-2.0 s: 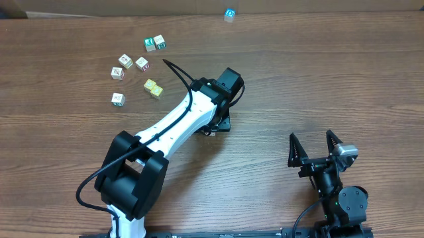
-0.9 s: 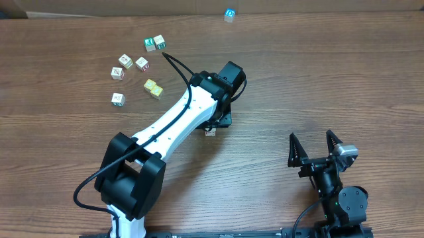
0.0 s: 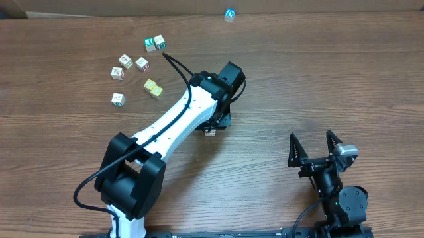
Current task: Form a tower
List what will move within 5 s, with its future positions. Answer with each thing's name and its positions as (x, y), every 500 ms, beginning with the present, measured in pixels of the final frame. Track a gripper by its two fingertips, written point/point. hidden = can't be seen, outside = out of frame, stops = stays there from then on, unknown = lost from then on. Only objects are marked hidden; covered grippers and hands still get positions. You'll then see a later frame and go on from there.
robot's left gripper: (203, 125)/(215, 125) (199, 113)/(217, 112) (170, 95)/(192, 89) (128, 99)/(157, 86) (121, 101)/(149, 87) (121, 101)/(149, 87) (121, 101)/(149, 87) (121, 101)/(149, 87) (121, 101)/(149, 87) (121, 101)/(149, 87) (109, 86)/(139, 68)

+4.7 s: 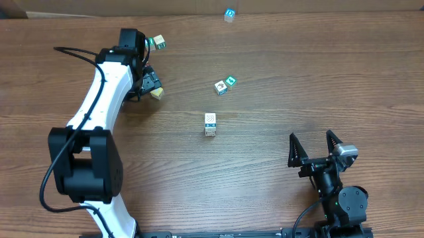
robot's left gripper: (121, 101)/(149, 87) (98, 80)/(130, 60) (111, 83)/(142, 67) (123, 82)/(154, 77) (126, 109)/(157, 104) (127, 132)/(157, 129) (124, 141)/(154, 137) (117, 143)/(150, 140) stops

